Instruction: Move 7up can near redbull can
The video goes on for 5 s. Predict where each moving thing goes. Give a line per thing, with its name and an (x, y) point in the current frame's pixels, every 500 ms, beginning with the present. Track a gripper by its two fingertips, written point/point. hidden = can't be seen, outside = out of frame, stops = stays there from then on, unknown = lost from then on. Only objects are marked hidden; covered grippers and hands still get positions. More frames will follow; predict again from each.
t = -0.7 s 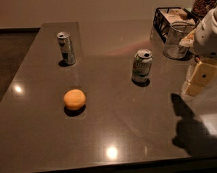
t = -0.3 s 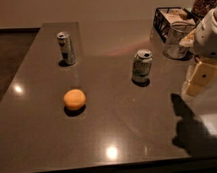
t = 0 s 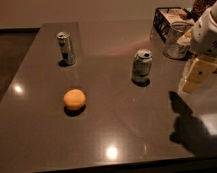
green and white 7up can: (142, 66) (142, 66) (142, 66) (142, 66) (142, 66) (142, 66) (139, 64) (135, 60) (122, 53) (106, 47) (94, 49)
robot gripper: (182, 95)/(185, 74) (169, 85)/(174, 66) (158, 79)/(164, 61) (148, 76)/(155, 58) (138, 72)/(145, 55) (135, 73)/(142, 57) (132, 68)/(138, 54) (129, 60)/(134, 49) (116, 51)/(121, 42) (99, 45)/(104, 36) (86, 47)/(92, 38)

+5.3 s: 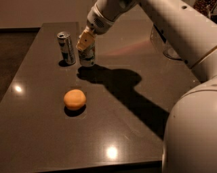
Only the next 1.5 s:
green and white 7up can: (86, 50) (81, 51) (79, 53) (78, 54)
robot gripper: (79, 48)/(84, 40) (73, 50)/(79, 41) (71, 53)/(77, 42) (70, 55)/(76, 43)

